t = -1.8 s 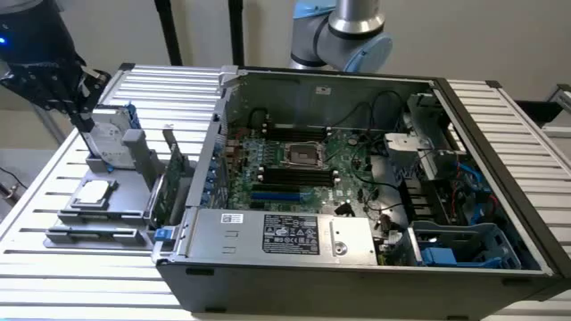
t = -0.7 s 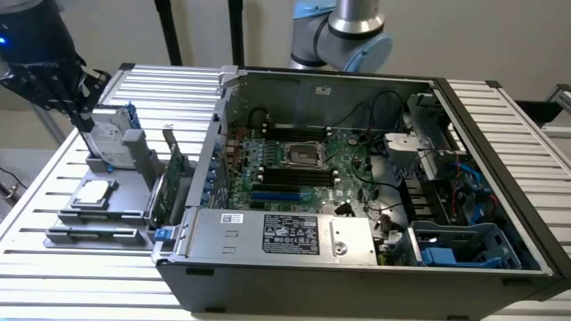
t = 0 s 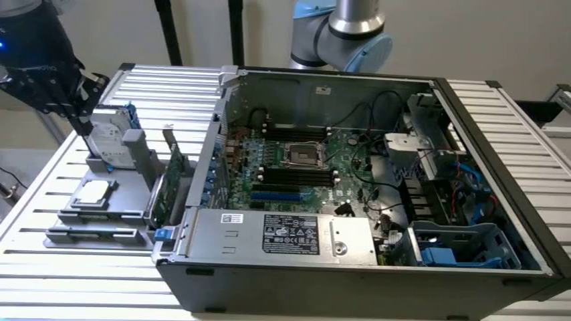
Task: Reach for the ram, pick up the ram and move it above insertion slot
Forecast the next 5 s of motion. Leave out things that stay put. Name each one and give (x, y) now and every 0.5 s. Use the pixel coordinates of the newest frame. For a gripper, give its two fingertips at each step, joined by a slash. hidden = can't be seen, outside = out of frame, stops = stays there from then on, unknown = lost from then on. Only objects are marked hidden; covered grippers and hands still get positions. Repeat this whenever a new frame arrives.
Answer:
gripper: (88, 129)/(88, 129) (83, 140)/(83, 140) (77, 154)/(77, 153) (72, 168)/(71, 168) (71, 173)/(70, 173) stops

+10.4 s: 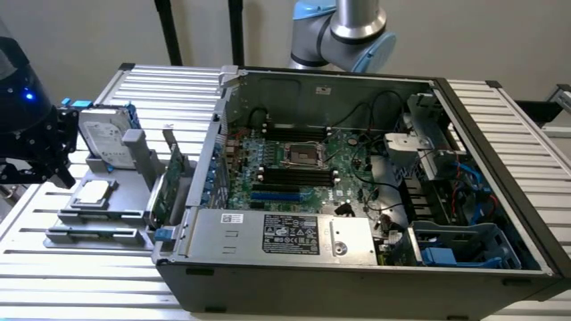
gripper: (68, 185)/(68, 186) (68, 186)/(68, 186) (68, 186)/(68, 187) (72, 182)/(64, 194) (76, 185)/(65, 201) (78, 189)/(68, 205) (80, 193)/(70, 209) (83, 197)/(73, 213) (85, 201)/(76, 217) (87, 205)/(78, 220) (89, 208)/(81, 224)

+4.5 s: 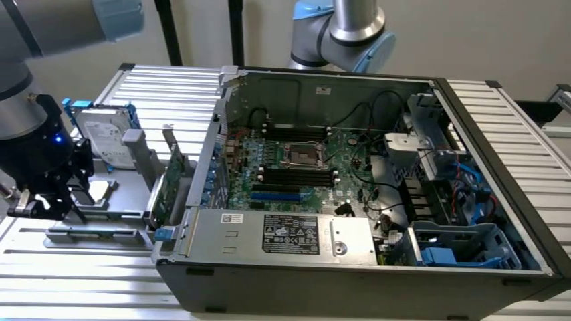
gripper: (87, 205)/(78, 220) (89, 208)/(81, 224) (91, 212)/(83, 227) (93, 215)/(85, 230) (95, 218)/(87, 233) (97, 221)/(89, 236) (98, 224)/(91, 239) stops

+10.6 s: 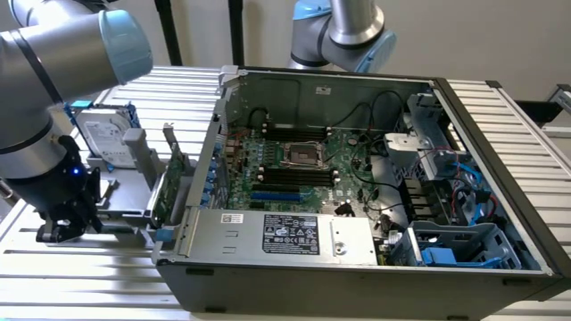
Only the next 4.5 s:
green RAM stick: (92, 229) (87, 224) (83, 217) (81, 209) (80, 201) (85, 191) (93, 182) (102, 172) (111, 163) (120, 153)
gripper: (95, 231)/(94, 233) (91, 227)/(91, 229) (86, 219)/(85, 221) (83, 211)/(82, 213) (84, 202)/(83, 204) (88, 192)/(87, 194) (96, 183)/(95, 185) (106, 173)/(105, 175) (117, 163)/(116, 165) (129, 153)/(129, 155)

